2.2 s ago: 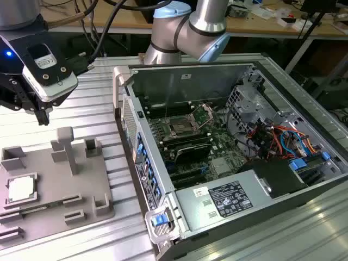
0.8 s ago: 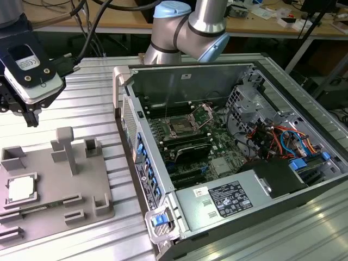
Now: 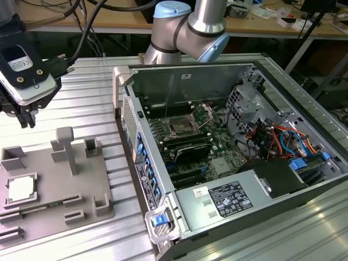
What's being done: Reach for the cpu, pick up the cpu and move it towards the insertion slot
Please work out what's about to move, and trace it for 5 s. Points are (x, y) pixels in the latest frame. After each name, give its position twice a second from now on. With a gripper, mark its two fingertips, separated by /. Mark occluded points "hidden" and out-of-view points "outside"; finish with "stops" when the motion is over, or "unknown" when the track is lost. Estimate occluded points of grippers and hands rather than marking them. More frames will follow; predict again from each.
gripper: (35, 130)/(31, 131) (36, 131)/(21, 133) (37, 132)/(9, 136) (29, 134)/outside (29, 135)/outside (29, 135)/outside (29, 135)/outside (29, 136)/(0, 141) (30, 137)/(1, 142) (31, 139)/(2, 143) (31, 140)/(3, 145)

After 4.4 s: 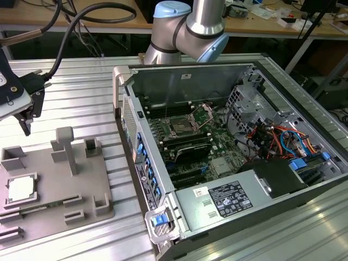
gripper: (31, 138)/(2, 143) (31, 140)/(3, 144) (32, 141)/(4, 145) (32, 141)/(4, 146) (31, 141)/(3, 146) (31, 141)/(3, 146) (31, 141)/(3, 146) (28, 142)/(0, 146) (26, 142)/outside (28, 141)/outside (30, 141)/outside

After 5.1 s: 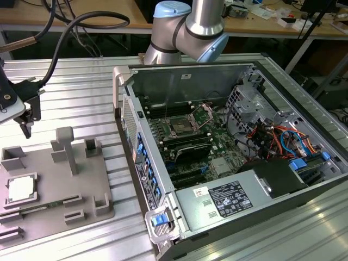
gripper: (31, 141)/outside (32, 143)/outside (33, 145)/outside (33, 146)/outside (33, 146)/outside (34, 147)/outside (34, 148)/outside stops

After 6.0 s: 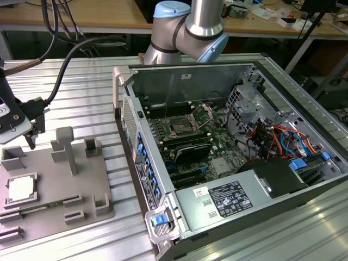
gripper: (35, 151)/outside (35, 151)/outside (35, 152)/outside (35, 152)/outside (36, 152)/(0, 159) (36, 153)/(0, 160) (37, 159)/(1, 167) stops

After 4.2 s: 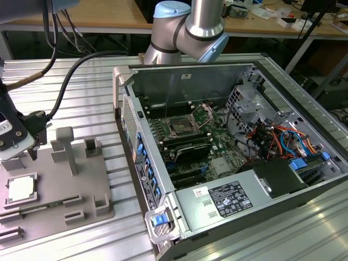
gripper: (37, 161)/(1, 168) (37, 162)/(2, 169) (37, 162)/(2, 169) (37, 162)/(2, 169) (38, 162)/(2, 170) (38, 163)/(3, 170) (38, 163)/(3, 170) (38, 163)/(3, 170) (39, 166)/(4, 173) (40, 175)/(7, 183) (41, 178)/(9, 186)

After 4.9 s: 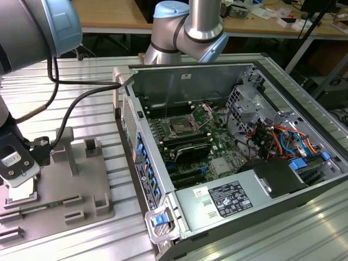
gripper: (41, 178)/(9, 185) (41, 178)/(9, 186) (42, 180)/(10, 188) (41, 183)/(9, 190) (41, 185)/(10, 193) (42, 188)/(11, 195) (42, 188)/(11, 196) (42, 189)/(11, 197) (40, 190)/(14, 197) stops

